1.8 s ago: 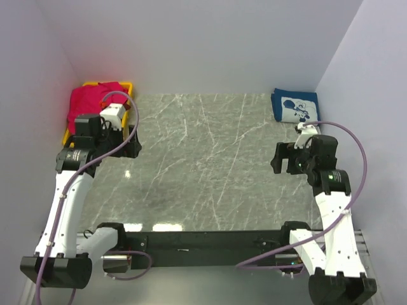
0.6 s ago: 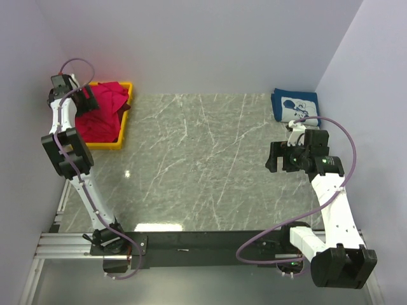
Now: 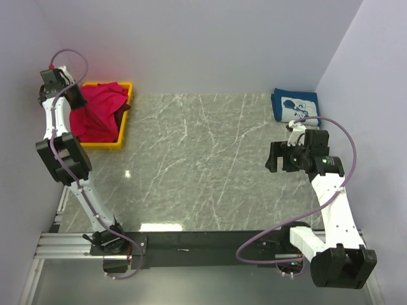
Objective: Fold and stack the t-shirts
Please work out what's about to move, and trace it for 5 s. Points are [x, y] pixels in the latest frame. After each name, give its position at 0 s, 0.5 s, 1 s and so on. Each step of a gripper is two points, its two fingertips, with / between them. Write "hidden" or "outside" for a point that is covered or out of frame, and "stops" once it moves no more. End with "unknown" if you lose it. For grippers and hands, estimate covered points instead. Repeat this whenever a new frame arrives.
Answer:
red t-shirt: [97, 111] [118, 93] [148, 103] [191, 170] [196, 196] [196, 196] [197, 184] [200, 173] [203, 179] stops
robot's left gripper: [87, 103]/[87, 103] [76, 53]/[76, 53] [135, 16]/[135, 16] [126, 98]/[144, 98] [158, 163]/[168, 171] [162, 178]/[173, 185] [164, 163]/[164, 163] [160, 118]/[160, 118] [174, 116]/[188, 119] [148, 170]/[164, 173] [159, 188]/[167, 190]
robot's right gripper: [267, 165]/[286, 163] [267, 165]/[287, 163] [269, 164]/[289, 162] [269, 165]/[289, 162] [251, 183]/[263, 179] [235, 202]/[244, 199] [239, 199]/[239, 199] [245, 189]/[245, 189] [224, 176]/[226, 171] [210, 167]/[216, 162] [232, 165]/[232, 165]

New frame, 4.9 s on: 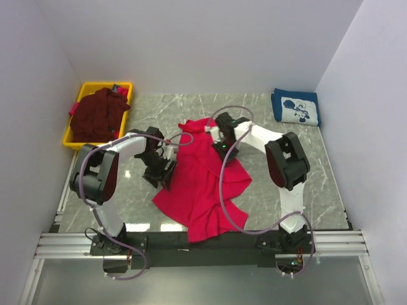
red t-shirt: [203, 182] [191, 176] [186, 173] [186, 173] [187, 173] [199, 178] [207, 183] [201, 181] [191, 178] stops
robot's left gripper: [157, 186]/[169, 190] [150, 148]/[150, 148] [144, 145]/[144, 145] [144, 145]/[144, 145] [144, 145]/[144, 145] [176, 172]/[176, 172] [153, 171]/[160, 179] [151, 181]/[151, 181] [135, 145]/[141, 146] [136, 149]/[142, 151] [139, 153]/[144, 155]
robot's right gripper: [225, 166]/[225, 166] [269, 178]/[269, 178] [227, 156]/[233, 154] [212, 163]/[223, 160] [223, 164]/[223, 164] [281, 181]/[282, 181] [262, 174]/[266, 172] [250, 186]/[252, 185] [234, 201]/[237, 197] [241, 171]/[246, 169] [244, 171]/[250, 169]

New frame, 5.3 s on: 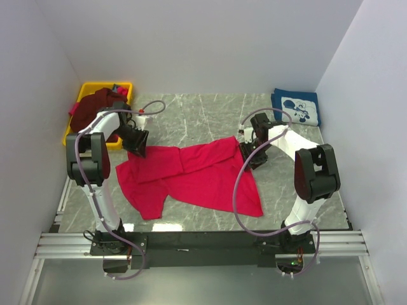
red t-shirt: [190, 177] [190, 177] [190, 177] [193, 178] [204, 184] [205, 186] [205, 186] [205, 186] [205, 186] [205, 186] [204, 168]
robot's left gripper: [140, 155]/[146, 157] [144, 156]/[146, 157] [144, 150]/[144, 150] [136, 137]/[136, 137] [127, 125]/[127, 125] [137, 129]/[137, 129] [137, 134]/[137, 134] [137, 136]/[137, 136] [137, 137]/[137, 137] [137, 136]/[137, 136] [129, 117]/[129, 117]
robot's right gripper: [245, 171]/[252, 169] [245, 170]/[253, 168] [241, 169]/[251, 167] [250, 168]/[250, 168] [273, 186]/[277, 185] [242, 170]/[244, 168] [217, 188]/[230, 173] [221, 178]/[234, 165] [238, 170]/[245, 165] [242, 172]/[247, 169] [264, 149]/[264, 149]

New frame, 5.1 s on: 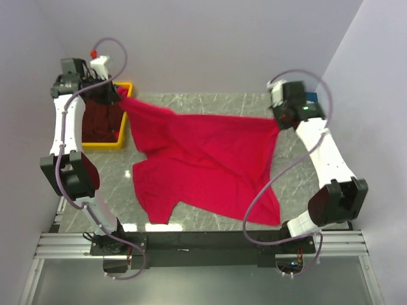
red t-shirt: [203, 163] [196, 122] [205, 136] [216, 172] [214, 171] [212, 161] [213, 161] [213, 161] [211, 162] [208, 164] [207, 166]
robot's left gripper: [122, 100]/[122, 100] [94, 62]/[94, 62] [36, 84]/[36, 84] [66, 77]/[66, 77] [135, 112]/[135, 112] [135, 86]/[147, 87] [141, 130]/[150, 133] [144, 177]/[151, 180] [133, 181]/[138, 183] [137, 174]/[143, 179] [146, 193]/[148, 196]
robot's right gripper: [282, 125]/[282, 125] [330, 81]/[330, 81] outside [363, 85]/[363, 85] [283, 120]/[283, 120] [271, 96]/[283, 92] [274, 133]/[285, 127] [281, 174]/[284, 171] [283, 182]/[285, 180] [276, 180]/[278, 178] [280, 191]/[281, 190]

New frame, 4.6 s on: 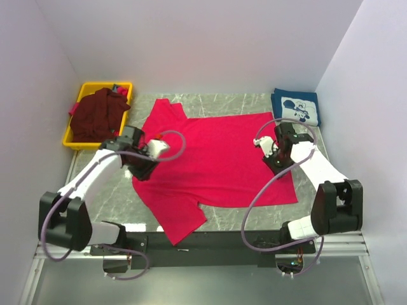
red t-shirt: [207, 165] [207, 166] [207, 167] [207, 167] [207, 168] [207, 169] [207, 171] stops
robot's left gripper: [144, 173]/[148, 179] [146, 193]/[148, 196] [140, 194]/[142, 201] [159, 197]/[160, 202] [162, 211]/[161, 217] [158, 187]/[159, 193] [145, 187]/[147, 192] [138, 198]/[139, 204] [141, 113]/[150, 121] [146, 109]/[156, 113] [145, 108]/[155, 112]
robot's right gripper: [277, 179]/[279, 177] [281, 192]/[282, 191] [280, 196]/[281, 194] [276, 188]/[278, 187] [278, 188]/[279, 187] [279, 187]/[280, 186] [283, 192]/[284, 191] [280, 195]/[282, 192] [274, 128]/[278, 126] [269, 114]/[274, 114] [269, 115]/[274, 114]

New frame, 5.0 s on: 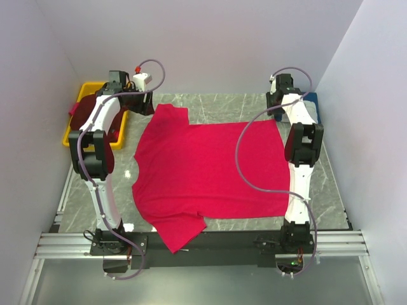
robot's left gripper: [145, 108]/[155, 112] [144, 108]/[154, 112] [144, 109]/[154, 113] [147, 103]/[155, 105] [154, 108]/[163, 111] [157, 112]/[162, 114] [158, 111]/[158, 111] [150, 95]/[150, 95] [148, 119]/[148, 119] [146, 137]/[146, 137] [147, 154]/[147, 154]
robot's right gripper: [269, 115]/[275, 115] [271, 121]/[277, 120] [272, 121]/[272, 121] [271, 122]/[271, 122] [271, 122]/[271, 122] [271, 122]/[271, 122] [271, 121]/[271, 121] [278, 109]/[278, 109] [276, 121]/[276, 121] [277, 128]/[277, 128] [276, 139]/[276, 139]

